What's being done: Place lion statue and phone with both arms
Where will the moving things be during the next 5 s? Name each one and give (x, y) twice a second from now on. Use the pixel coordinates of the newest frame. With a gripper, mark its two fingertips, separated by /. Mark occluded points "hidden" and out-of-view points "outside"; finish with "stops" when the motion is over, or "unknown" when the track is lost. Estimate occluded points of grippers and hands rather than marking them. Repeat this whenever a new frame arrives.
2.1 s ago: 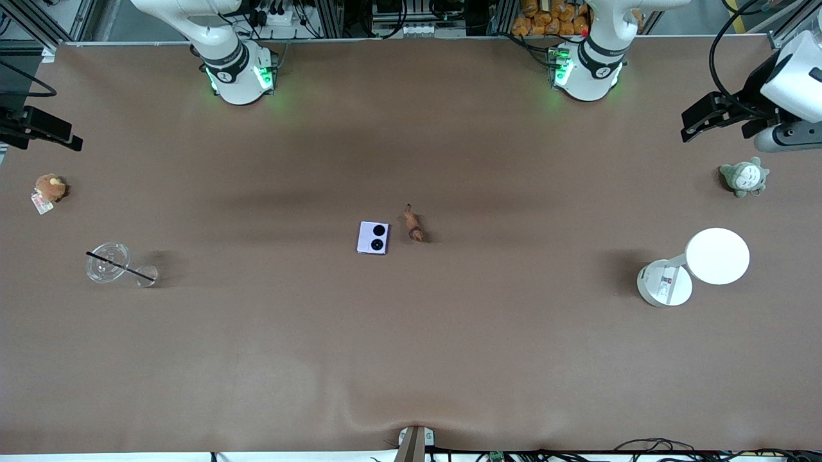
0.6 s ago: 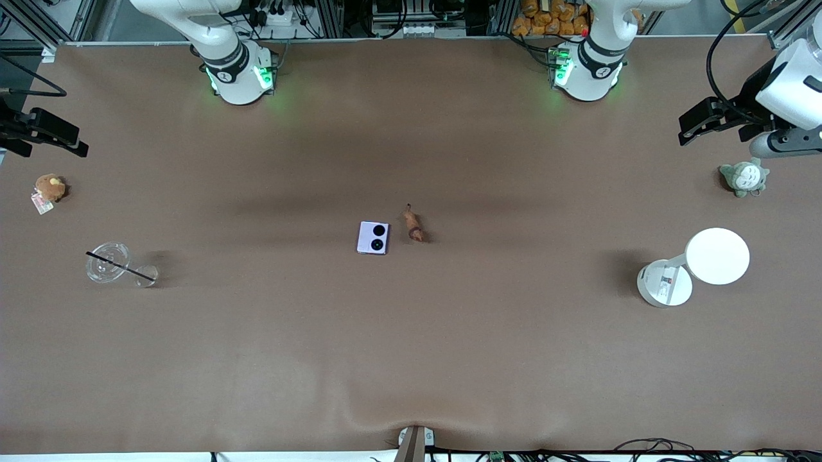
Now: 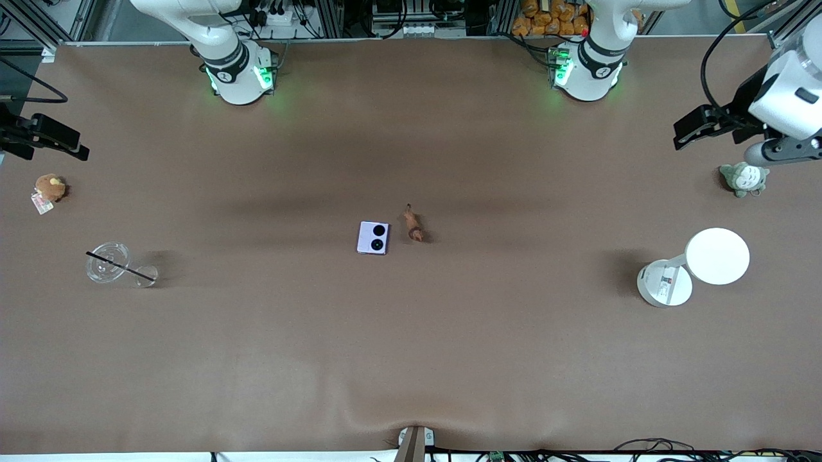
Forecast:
robot's left gripper: (678, 148)/(731, 141) (614, 177)/(664, 170) (518, 225)/(559, 213) (442, 237)/(476, 220) (412, 245)/(441, 226) (395, 246)/(422, 230) (401, 244)/(420, 235) (407, 246)/(418, 241) (463, 263)/(477, 262) (544, 265)/(559, 267) (593, 275)/(608, 278)
robot's right gripper: (36, 155)/(87, 156) (36, 156)/(87, 157) (36, 156)/(87, 157) (47, 162)/(97, 162) (119, 177)/(166, 179) (203, 210)/(245, 214) (254, 209)/(292, 221) (261, 219)/(298, 227) (315, 225)/(352, 228) (347, 234)/(381, 238) (348, 240)/(381, 243)

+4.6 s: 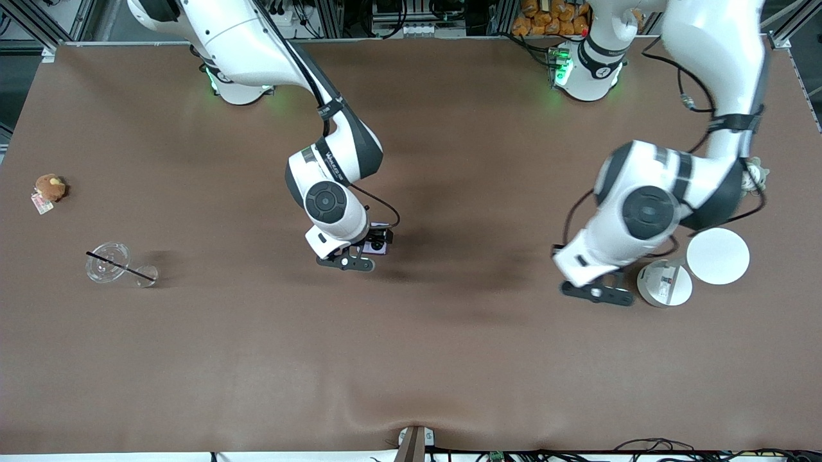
brown lion statue: hidden hidden (628, 265) (629, 269) (633, 272) (638, 276) (641, 277) (643, 277) (642, 278) (639, 280) (634, 282)
lavender flip phone: (372, 237) (372, 237) (372, 237) (372, 238) (367, 241) (363, 245) (312, 258) (219, 271) (170, 280) (183, 285) (186, 283)
robot's left gripper: (566, 268)/(582, 270) (598, 276)/(612, 279) (609, 283)/(623, 286) (610, 286)/(623, 289) (619, 287)/(632, 289) (620, 291)/(633, 294) (620, 294)/(633, 296) (624, 299)/(637, 300) (616, 298)/(643, 302) (610, 300)/(646, 307) (611, 289)/(650, 297)
robot's right gripper: (348, 236)/(381, 240) (351, 239)/(384, 242) (353, 240)/(386, 242) (354, 239)/(386, 242) (356, 237)/(388, 240) (360, 238)/(387, 240) (305, 257)/(334, 265) (198, 272)/(228, 276) (157, 283)/(189, 284) (171, 287)/(200, 288) (174, 284)/(202, 286)

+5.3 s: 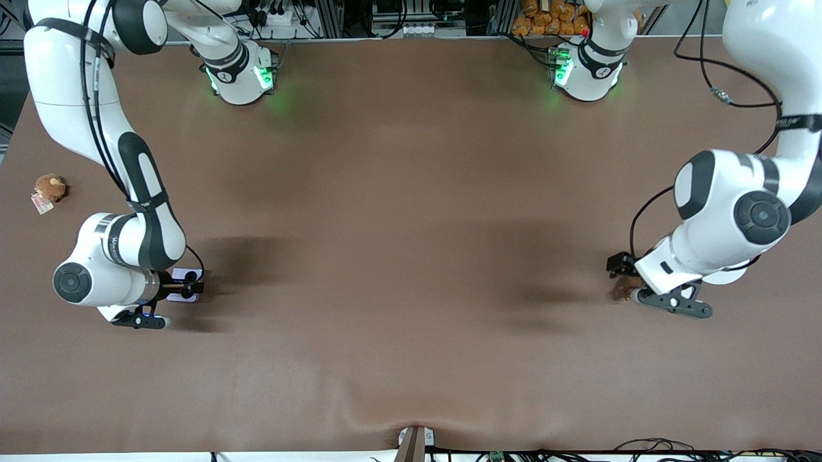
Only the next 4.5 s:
robot's left gripper: (613, 277)/(655, 287) (648, 243)/(696, 252) (693, 219)/(748, 225) (726, 185)/(787, 188) (733, 155)/(793, 154) (710, 141)/(767, 136) (699, 132)/(755, 128) (695, 130)/(751, 126) (692, 130)/(748, 126) (699, 129)/(755, 125)
robot's right gripper: (171, 285)/(199, 287) (170, 285)/(197, 287) (168, 286)/(198, 288) (165, 289)/(198, 291) (112, 286)/(153, 286) (68, 220)/(114, 219) (57, 167)/(106, 167) (59, 155)/(107, 159) (47, 154)/(94, 159) (47, 155)/(94, 159)

